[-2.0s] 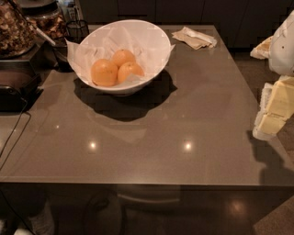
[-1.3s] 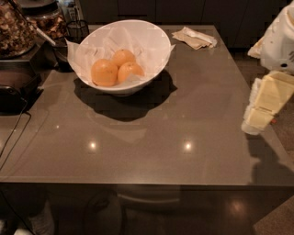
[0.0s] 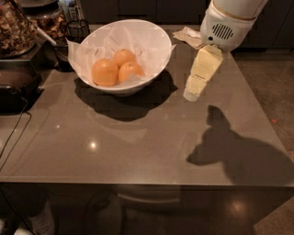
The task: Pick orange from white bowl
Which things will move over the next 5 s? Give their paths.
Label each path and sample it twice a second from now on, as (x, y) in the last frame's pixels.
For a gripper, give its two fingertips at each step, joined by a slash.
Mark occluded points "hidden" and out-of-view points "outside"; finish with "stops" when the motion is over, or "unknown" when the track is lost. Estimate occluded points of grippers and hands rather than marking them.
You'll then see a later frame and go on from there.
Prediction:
robot gripper: (190, 98)/(202, 40) (155, 83)/(180, 38) (135, 82)/(165, 41) (114, 81)/(151, 44) (113, 75)/(150, 41) (111, 68)/(148, 38) (109, 65)/(145, 40) (112, 67)/(144, 46) (112, 70)/(142, 50) (113, 73)/(141, 55) (114, 77)/(141, 59)

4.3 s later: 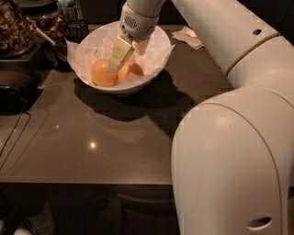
robot gripper: (112, 72)/(141, 54) (114, 75)/(141, 58) (116, 79)/(141, 62) (117, 83)/(142, 66) (119, 85)/(143, 70) (120, 85)/(143, 71) (121, 85)/(142, 71) (122, 84)/(142, 70) stops

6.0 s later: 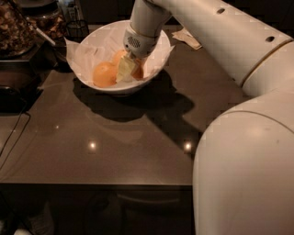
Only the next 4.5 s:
orange: (130, 72) (128, 69) (127, 69) (124, 69) (122, 68) (119, 66) (115, 63) (113, 61) (109, 64) (103, 67)
robot gripper: (120, 82)/(140, 67) (118, 80)/(137, 65) (117, 81)/(136, 64) (115, 81)/(135, 63) (113, 81)/(133, 62) (110, 81)/(130, 59) (106, 78)/(127, 54) (103, 76)/(126, 51) (99, 79)/(124, 53) (89, 85)/(121, 55)

